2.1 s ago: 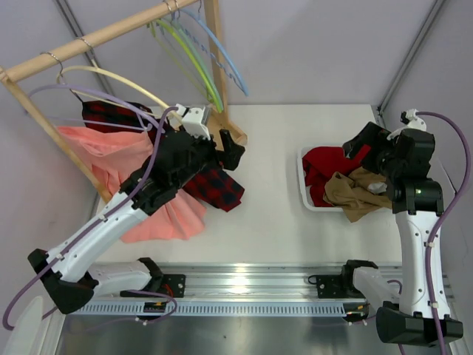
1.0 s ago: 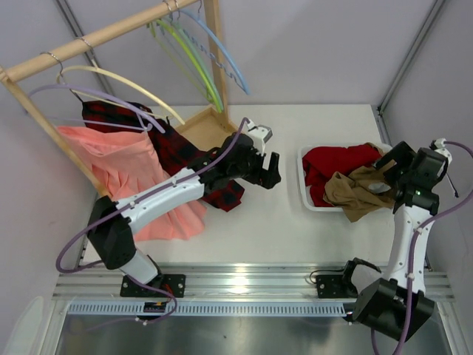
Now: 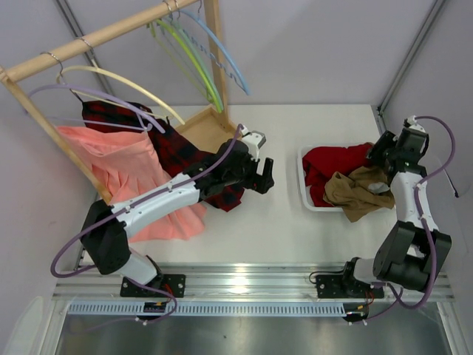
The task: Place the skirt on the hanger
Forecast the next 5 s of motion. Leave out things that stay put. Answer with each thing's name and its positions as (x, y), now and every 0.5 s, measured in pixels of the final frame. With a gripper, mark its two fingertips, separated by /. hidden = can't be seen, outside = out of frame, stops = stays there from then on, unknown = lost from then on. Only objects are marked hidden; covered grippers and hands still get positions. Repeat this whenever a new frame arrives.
red skirt: (336, 172) (327, 158) (319, 160) (314, 168) (301, 155) (263, 120) (241, 127) (252, 144) (256, 155) (254, 155) (249, 154)
tan garment: (359, 189) (358, 180) (349, 182) (345, 186) (342, 184) (334, 176) (338, 178) (359, 183) (363, 183) (367, 182) (367, 182)
white plastic basket: (347, 177) (344, 177) (334, 176) (330, 182) (330, 182) (328, 181) (328, 182) (348, 184) stops
blue hanger: (213, 51) (213, 51) (213, 51) (213, 51) (212, 51) (211, 51) (203, 55) (208, 55) stops
robot's left gripper: (251, 174)/(272, 183) (251, 170)/(273, 180) (280, 143)/(298, 161) (321, 148)/(324, 152) (300, 126)/(300, 126) (261, 86)/(261, 86) (240, 90)/(240, 90) (252, 107)/(252, 107) (262, 121)/(262, 121) (260, 118)/(260, 118) (256, 116)/(256, 116)
robot's right gripper: (368, 152)/(377, 158) (354, 120)/(355, 120) (344, 129)/(344, 129) (339, 137)/(340, 137) (341, 143)/(360, 151) (328, 160)/(344, 168) (342, 173)/(357, 182) (379, 179)/(393, 193) (350, 129)/(375, 138) (263, 180)/(279, 171) (251, 170)/(251, 169)

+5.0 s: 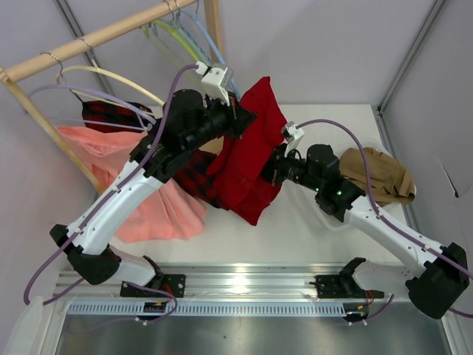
red skirt: (248, 154) (253, 166) (261, 186) (266, 196) (268, 198) stops
robot's left gripper: (255, 115)/(255, 115) (245, 121)/(245, 121) (233, 136)/(255, 146) (265, 157)/(286, 171) (298, 158)/(312, 171) (301, 159)/(314, 166) (307, 161)/(313, 164) (307, 156)/(307, 156) stops
robot's right gripper: (252, 167)/(252, 167) (305, 159)/(305, 159) (320, 167)/(320, 167) (334, 172)/(334, 172) (325, 169)/(325, 169) (329, 165)/(329, 165) (328, 164)/(328, 164) (326, 173)/(326, 173) (326, 173)/(337, 174) (321, 172)/(330, 170) (325, 168)/(340, 161)

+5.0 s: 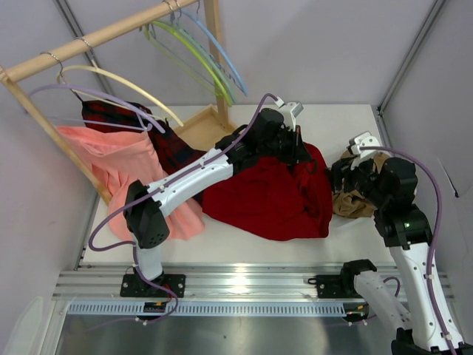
robot's left gripper: (310, 158)/(310, 158) (309, 157)/(309, 157) (309, 159)/(309, 159) (307, 159)/(307, 159) (306, 159)/(306, 159) (295, 154)/(309, 157) (256, 120)/(277, 124) (255, 138)/(274, 147) (287, 143)/(301, 162) (306, 146)/(315, 164) (315, 147)/(315, 147)
robot's right gripper: (324, 169)/(342, 160) (313, 174)/(331, 160) (308, 164)/(317, 161) (308, 168)/(316, 166) (310, 167)/(311, 166) (312, 165)/(312, 165) (317, 155)/(317, 155) (317, 141)/(317, 141) (319, 144)/(319, 144) (319, 148)/(319, 148) (321, 148)/(321, 148)

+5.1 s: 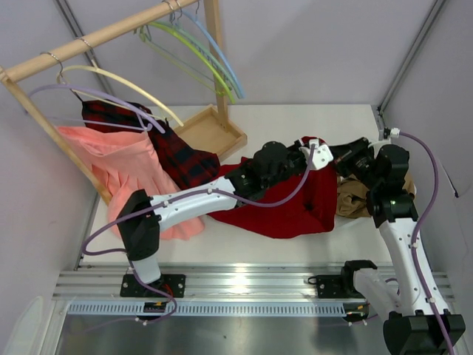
robot's left gripper: (315, 146)/(315, 146) (307, 143)/(307, 143) (302, 152)/(302, 152) (301, 151)/(301, 151) (300, 150)/(300, 150) (289, 134)/(297, 154) (225, 80)/(254, 92) (181, 65)/(206, 58) (195, 74)/(213, 66) (189, 73)/(205, 65) (182, 68)/(199, 61)
robot's right gripper: (321, 148)/(321, 148) (317, 153)/(332, 153) (300, 163)/(310, 157) (299, 156)/(306, 153) (298, 152)/(299, 152) (305, 147)/(305, 147) (309, 146)/(309, 146) (310, 147)/(310, 147) (313, 149)/(313, 149) stops

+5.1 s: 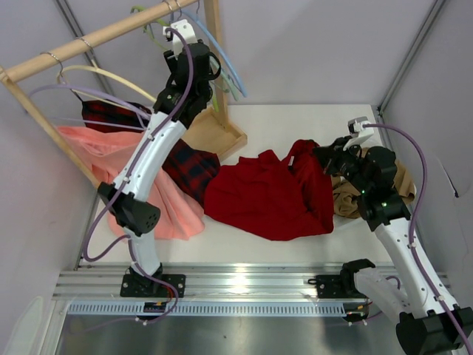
lime green hanger: (177, 53) (183, 58) (184, 61) (177, 65) (168, 73) (160, 98) (149, 122) (155, 128) (235, 124) (263, 137) (270, 144)
mint green hanger: (200, 53) (198, 54) (197, 55) (192, 57) (187, 59) (187, 59) (189, 58) (189, 58) (185, 60) (190, 58) (185, 60)
robot's left gripper: (182, 68)/(198, 62) (181, 63)/(189, 60) (184, 68)/(186, 67) (179, 61)/(181, 60) (170, 82)/(173, 81) (170, 111)/(172, 110) (138, 140)/(140, 139) (134, 155)/(136, 155) (203, 145)/(205, 147) (247, 154)/(248, 155) (252, 155)/(253, 156)
robot's right gripper: (315, 148)/(315, 148) (315, 149)/(315, 149) (315, 149)/(315, 149) (315, 150)/(315, 150) (314, 150)/(314, 150) (313, 150)/(313, 150) (311, 147)/(311, 147) (305, 143)/(305, 143) (317, 143)/(317, 143) (331, 143)/(331, 143) (335, 140)/(335, 140)

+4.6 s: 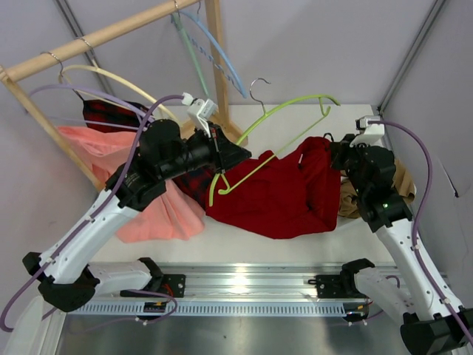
red skirt: (275, 191) (276, 190) (277, 189) (277, 189) (277, 189) (277, 189) (277, 189) (278, 183) (278, 167) (277, 160) (278, 157)
lime green hanger: (268, 140) (270, 146) (273, 152) (274, 152) (275, 153) (276, 154) (281, 143) (277, 137) (280, 118) (288, 110) (290, 108)
robot's left gripper: (249, 152)/(250, 153) (253, 158)/(255, 158) (256, 163)/(257, 163) (257, 163)/(259, 163) (259, 163)/(261, 164) (260, 164)/(262, 164) (264, 153)/(265, 153) (257, 146)/(259, 147) (263, 128)/(265, 130) (278, 123)/(280, 124) (278, 121)/(280, 122)
robot's right gripper: (332, 143)/(333, 143) (335, 139)/(335, 139) (335, 136)/(335, 136) (335, 135)/(335, 135) (335, 135)/(335, 135) (333, 135)/(333, 135) (329, 137)/(329, 137) (334, 135)/(347, 136) (326, 114)/(347, 119) (312, 138)/(330, 142) (303, 166)/(320, 167)

